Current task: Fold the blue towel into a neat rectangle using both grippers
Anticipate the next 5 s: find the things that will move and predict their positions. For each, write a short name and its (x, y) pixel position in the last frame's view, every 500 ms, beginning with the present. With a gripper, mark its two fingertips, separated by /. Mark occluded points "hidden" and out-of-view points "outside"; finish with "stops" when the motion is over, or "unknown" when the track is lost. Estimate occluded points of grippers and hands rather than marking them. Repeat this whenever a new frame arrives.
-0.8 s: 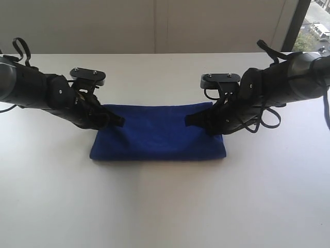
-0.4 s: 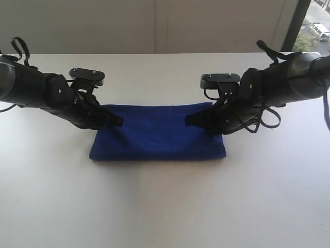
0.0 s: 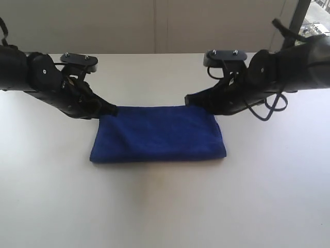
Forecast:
robot's left gripper: (100, 113)/(102, 114) (78, 101)/(80, 101) (28, 91)/(30, 91) outside outside stops
robot's right gripper: (207, 109)/(207, 109) (227, 85)/(227, 85) (290, 78)/(290, 78) outside outside outside outside outside outside stops

